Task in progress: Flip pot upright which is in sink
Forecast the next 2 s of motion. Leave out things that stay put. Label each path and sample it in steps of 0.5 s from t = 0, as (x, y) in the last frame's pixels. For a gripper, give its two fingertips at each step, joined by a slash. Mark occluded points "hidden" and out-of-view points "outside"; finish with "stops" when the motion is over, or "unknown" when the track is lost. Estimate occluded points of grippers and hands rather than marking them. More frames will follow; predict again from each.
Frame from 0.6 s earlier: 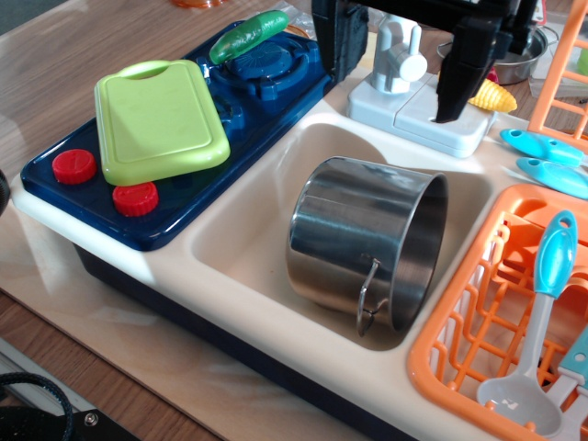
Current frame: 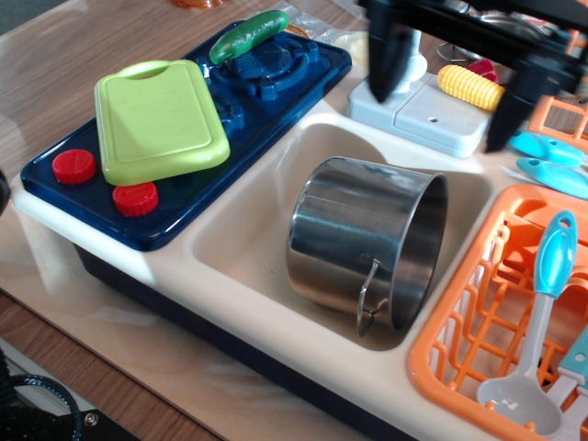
black robot gripper: (380, 103)/(490, 152) (406, 149)/(503, 206) (383, 179)/(469, 239) (350, 180)/(421, 229) (330, 181)/(392, 223)

